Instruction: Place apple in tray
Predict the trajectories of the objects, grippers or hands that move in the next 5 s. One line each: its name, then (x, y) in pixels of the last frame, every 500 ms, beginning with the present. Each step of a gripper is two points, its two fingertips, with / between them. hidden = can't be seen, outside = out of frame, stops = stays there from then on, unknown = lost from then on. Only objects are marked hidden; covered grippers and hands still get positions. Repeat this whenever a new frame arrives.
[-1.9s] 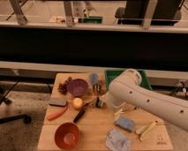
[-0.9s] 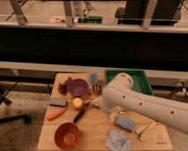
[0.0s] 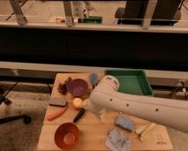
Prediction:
robot's right gripper: (100, 120)/(81, 106) (97, 118)/(77, 107) (94, 117)/(74, 108) (92, 116)/(71, 108) (92, 116)/(71, 108) (90, 109)/(69, 102) (93, 106)/(73, 99) (94, 108)/(75, 101) (92, 110)/(72, 106) (87, 110)/(67, 109) (84, 107)/(64, 106)

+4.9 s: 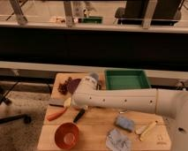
orange-yellow apple: (78, 104) (78, 104) (78, 104) (78, 104) (78, 104) (78, 104) (78, 104) (78, 102) (79, 98) (81, 94) (85, 84)
robot's right gripper: (85, 108)/(64, 107) (83, 105)/(63, 104) (82, 103)/(63, 103) (83, 101)/(64, 102) (84, 101)/(66, 102) (85, 101)/(67, 102) (81, 102)/(71, 103) (77, 102)/(76, 102) (77, 98)/(76, 98) (81, 91)/(80, 91) (85, 82)/(84, 81)

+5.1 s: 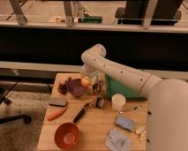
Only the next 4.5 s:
orange-yellow apple: (86, 82) (89, 75) (94, 71) (100, 69) (105, 69) (108, 72) (110, 71) (114, 74) (114, 77) (114, 78)
robot's right gripper: (86, 80)/(85, 79) (89, 74)/(89, 74) (95, 71)/(94, 70) (100, 69)/(100, 68) (105, 68)/(105, 67) (108, 71)/(108, 70) (111, 70)/(110, 69) (115, 74)/(114, 73) (115, 77)/(115, 76) (116, 79)/(114, 76)

